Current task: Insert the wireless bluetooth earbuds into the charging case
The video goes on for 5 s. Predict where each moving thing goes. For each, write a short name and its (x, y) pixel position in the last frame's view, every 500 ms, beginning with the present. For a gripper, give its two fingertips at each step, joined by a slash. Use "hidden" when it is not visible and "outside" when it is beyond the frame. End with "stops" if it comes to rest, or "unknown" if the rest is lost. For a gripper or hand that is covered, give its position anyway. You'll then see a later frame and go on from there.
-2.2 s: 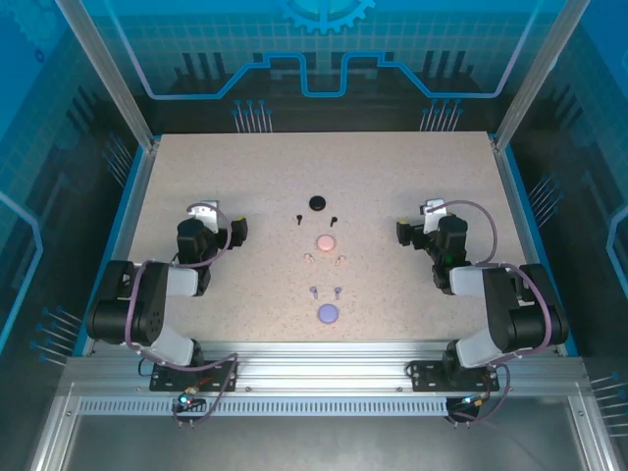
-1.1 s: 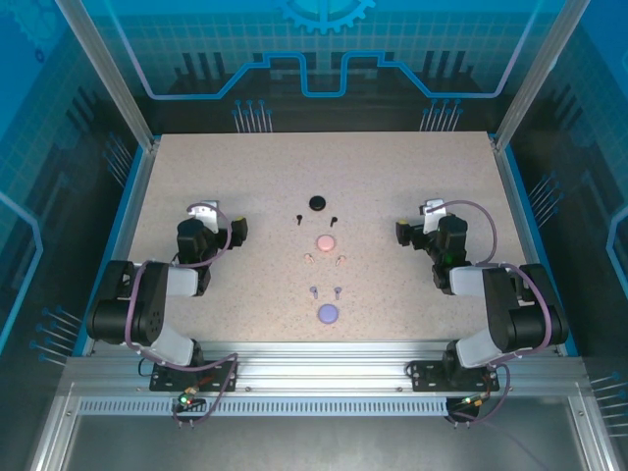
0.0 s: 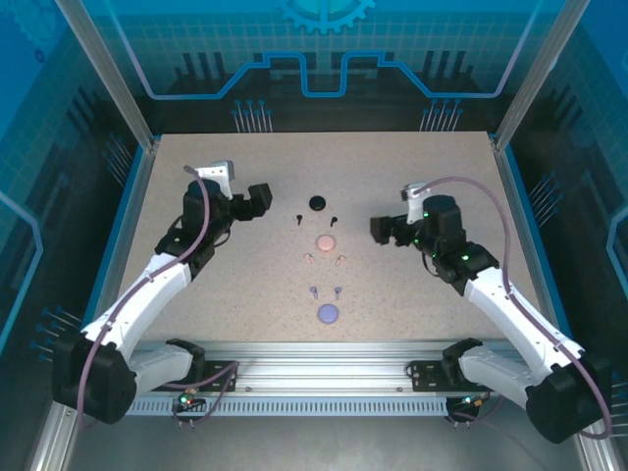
robot's left gripper: (230, 190)/(263, 187) (231, 227)/(261, 217) (228, 238)/(258, 227) (229, 240)/(258, 227) (229, 241)/(258, 229) (229, 242)/(258, 229) (230, 242)/(259, 230) (230, 242)/(259, 229) (232, 240)/(260, 228) (241, 240)/(267, 229) (266, 240)/(285, 237)
robot's right gripper: (377, 218)/(410, 211) (343, 283)/(376, 276) (318, 311)/(353, 303) (317, 314)/(348, 310) (318, 316)/(342, 313) (318, 315)/(341, 313) (321, 314)/(338, 313) (321, 314)/(337, 313) (321, 298)/(337, 298) (333, 260)/(348, 264) (323, 234)/(337, 241)

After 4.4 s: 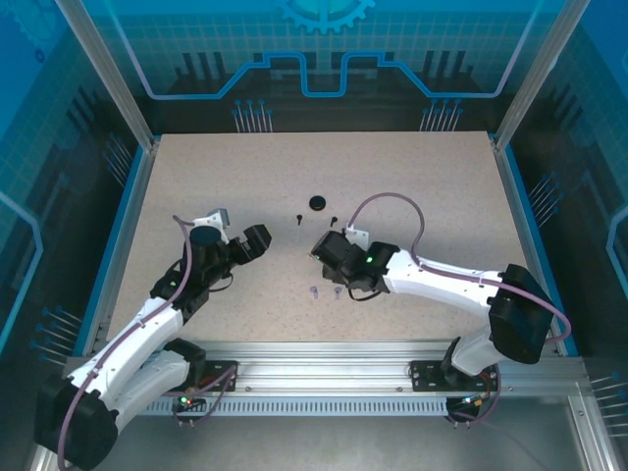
purple charging case: hidden hidden hidden hidden hidden hidden hidden hidden (316, 219) (314, 229) (318, 237)
robot's left gripper: (239, 242)/(265, 231) (262, 240)/(282, 236) (285, 240)/(300, 241) (299, 235)/(310, 236) (309, 224)/(317, 225) (312, 224)/(318, 225) (313, 221)/(317, 221) (314, 217)/(317, 217) (314, 224)/(317, 225) (311, 233)/(314, 235) (314, 241)/(316, 243)
robot's right gripper: (333, 266)/(349, 269) (326, 239)/(340, 245) (315, 216)/(327, 225) (309, 213)/(320, 224) (307, 212)/(318, 222) (308, 214)/(319, 224) (310, 213)/(320, 223) (311, 202)/(331, 223) (358, 200)/(381, 215) (355, 232)/(379, 231) (333, 239)/(351, 232)

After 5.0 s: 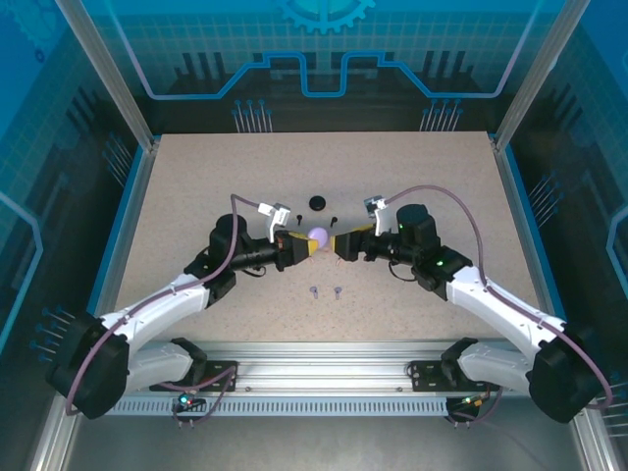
purple charging case: (318, 237) (318, 237) (319, 236) (321, 234) (324, 231) (325, 231) (326, 229) (327, 228) (327, 225) (328, 208) (330, 200)
robot's left gripper: (314, 242)/(316, 243) (317, 244)/(320, 246) (316, 241)/(319, 243) (318, 238)/(320, 240) (321, 235)/(323, 237) (322, 235)/(323, 237) (323, 234)/(324, 236) (325, 234)/(326, 236) (326, 232)/(327, 234) (317, 222)/(325, 229) (292, 198)/(306, 209)
robot's right gripper: (333, 239)/(351, 233) (327, 240)/(343, 233) (329, 234)/(342, 230) (345, 232)/(357, 228) (338, 238)/(347, 235) (338, 236)/(346, 234) (336, 233)/(343, 231) (334, 232)/(339, 230) (334, 227)/(334, 227) (337, 209)/(337, 209) (341, 199)/(341, 199)

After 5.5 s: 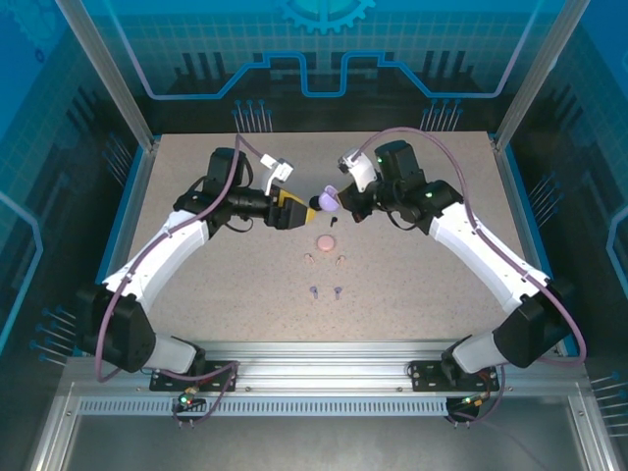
purple charging case: (329, 199) (324, 201) (320, 202) (315, 203) (311, 207) (307, 211) (303, 215) (287, 206) (268, 195) (257, 188) (256, 188)
robot's left gripper: (303, 205)/(314, 215) (308, 207)/(316, 215) (311, 209)/(317, 215) (315, 211)/(320, 215) (316, 213)/(319, 215) (314, 214)/(316, 216) (304, 223)/(307, 226) (290, 212)/(294, 216) (272, 197)/(277, 202) (262, 191)/(267, 196) (261, 191)/(267, 196)
robot's right gripper: (340, 196)/(340, 196) (326, 201)/(326, 201) (325, 201)/(325, 201) (324, 201)/(324, 201) (324, 201)/(324, 201) (322, 202)/(333, 192) (341, 194)/(356, 186) (331, 252)/(350, 248) (315, 284)/(332, 279) (307, 286)/(321, 282) (308, 288)/(319, 285)

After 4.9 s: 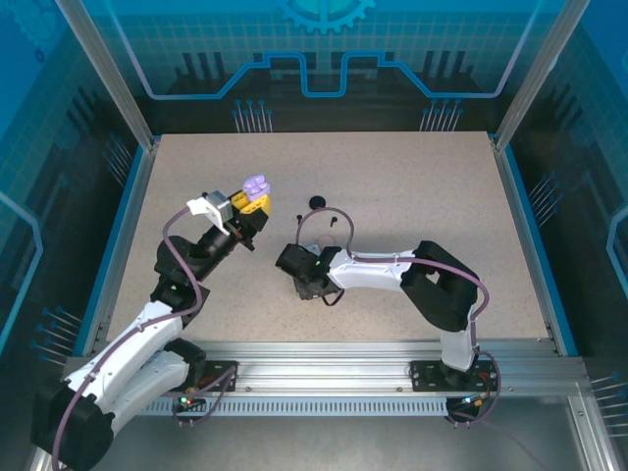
purple charging case: (256, 188) (256, 188) (256, 188) (262, 190) (268, 191) (274, 192) (288, 200) (303, 208) stops
robot's left gripper: (261, 191)/(267, 196) (261, 191)/(267, 196) (261, 192)/(267, 196) (262, 193)/(268, 197) (265, 194)/(271, 199) (277, 195)/(283, 200) (285, 199)/(291, 204) (309, 212)/(314, 218) stops
robot's right gripper: (308, 288)/(319, 284) (309, 288)/(318, 286) (309, 288)/(317, 286) (311, 288)/(317, 286) (312, 286)/(316, 285) (320, 245)/(325, 245) (332, 195)/(337, 194) (317, 188)/(322, 186) (304, 201)/(308, 198) stops

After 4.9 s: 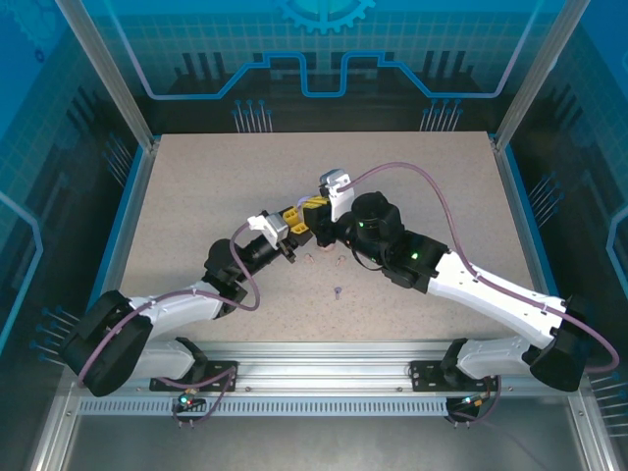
robot's right gripper: (305, 205)/(309, 203) (310, 199)/(313, 197) (306, 202)/(309, 200) (308, 193)/(310, 192) (304, 196)/(306, 195) (306, 200)/(307, 199) (309, 202)/(309, 202) (302, 207)/(307, 203) (296, 207)/(318, 189) (339, 195)/(363, 186) (358, 244)/(383, 244)

